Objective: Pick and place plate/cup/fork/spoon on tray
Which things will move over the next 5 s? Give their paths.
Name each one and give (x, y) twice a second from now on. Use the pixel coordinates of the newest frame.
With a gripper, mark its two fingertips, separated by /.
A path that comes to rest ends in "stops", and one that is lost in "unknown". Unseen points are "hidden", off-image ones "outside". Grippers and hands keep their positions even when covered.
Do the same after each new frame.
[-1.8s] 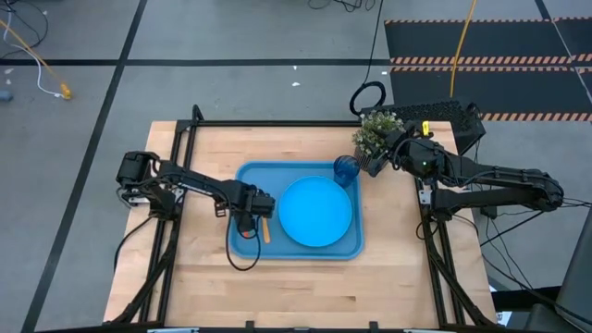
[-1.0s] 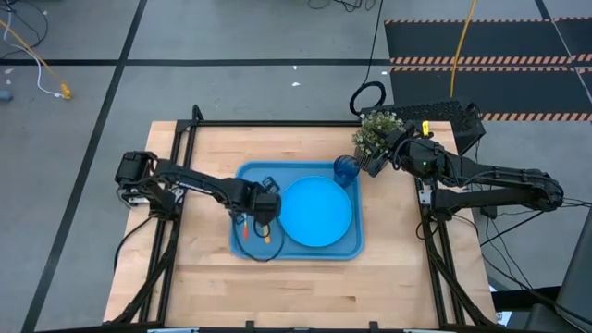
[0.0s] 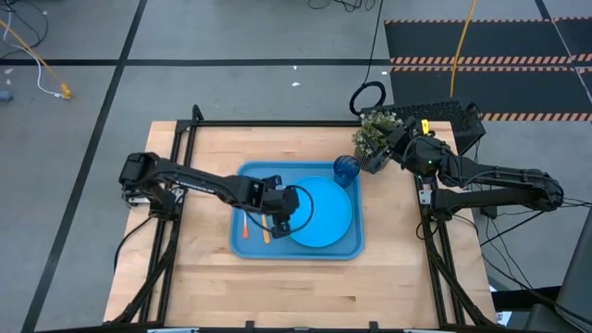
robot's left gripper: (290, 204)/(291, 212) (297, 206)/(298, 214) (290, 216)/(290, 223) (282, 214)/(283, 221) (277, 213)/(278, 220) (268, 196)/(271, 203) (246, 202)/(251, 207) (245, 208)/(251, 211) (242, 213)/(249, 215) stops

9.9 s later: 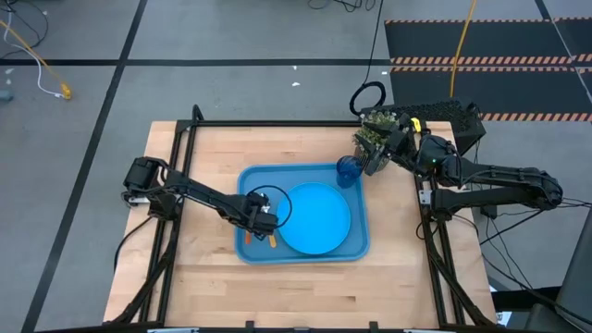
robot's left gripper: (245, 217)/(251, 221) (246, 216)/(251, 221) (246, 216)/(251, 221) (246, 215)/(251, 221) (246, 209)/(251, 214) (260, 209)/(266, 211) (262, 218)/(269, 219) (267, 217)/(274, 218) (264, 217)/(271, 218) stops

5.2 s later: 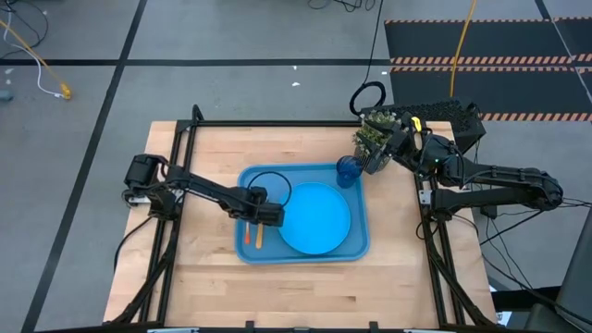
robot's left gripper: (260, 215)/(267, 217) (257, 207)/(264, 208) (258, 207)/(265, 208) (258, 215)/(265, 216) (257, 223)/(264, 224) (257, 225)/(264, 226) (250, 230)/(258, 231) (251, 241)/(258, 242) (255, 244)/(262, 246) (256, 242)/(263, 243) (251, 222)/(258, 225)

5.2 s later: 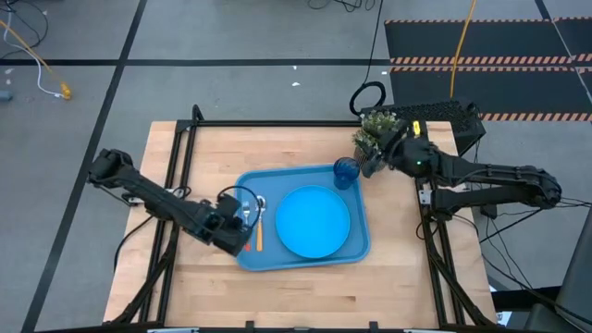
robot's left gripper: (236, 216)/(243, 220) (231, 209)/(235, 216) (227, 217)/(231, 222) (225, 221)/(229, 226) (216, 221)/(220, 226) (215, 221)/(217, 224) (223, 222)/(223, 222) (225, 215)/(225, 215) (232, 209)/(232, 209) (235, 208)/(235, 208) (235, 206)/(235, 206)
robot's right gripper: (356, 139)/(364, 129) (366, 172)/(373, 163) (370, 210)/(379, 205) (367, 217)/(376, 214) (378, 220)/(385, 217) (383, 224)/(383, 224) (375, 227)/(375, 227) (370, 234)/(370, 234) (369, 236)/(369, 236) (368, 240)/(368, 240) (368, 242)/(368, 242)

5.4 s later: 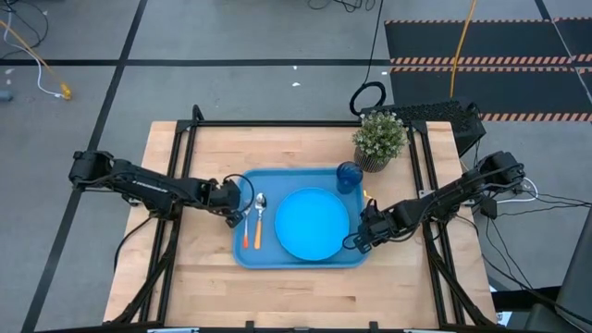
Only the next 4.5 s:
robot's left gripper: (237, 204)/(237, 204) (237, 203)/(237, 203) (237, 205)/(237, 205) (237, 205)/(237, 206) (236, 206)/(237, 206) (231, 205)/(233, 207) (223, 202)/(225, 204) (226, 196)/(228, 199) (238, 194)/(239, 197) (253, 184)/(254, 188)
robot's right gripper: (367, 243)/(367, 243) (367, 242)/(367, 242) (368, 241)/(368, 241) (367, 240)/(367, 240) (367, 238)/(367, 238) (371, 236)/(371, 236) (383, 229)/(383, 229) (395, 222)/(395, 222) (395, 221)/(395, 221) (367, 208)/(367, 208)

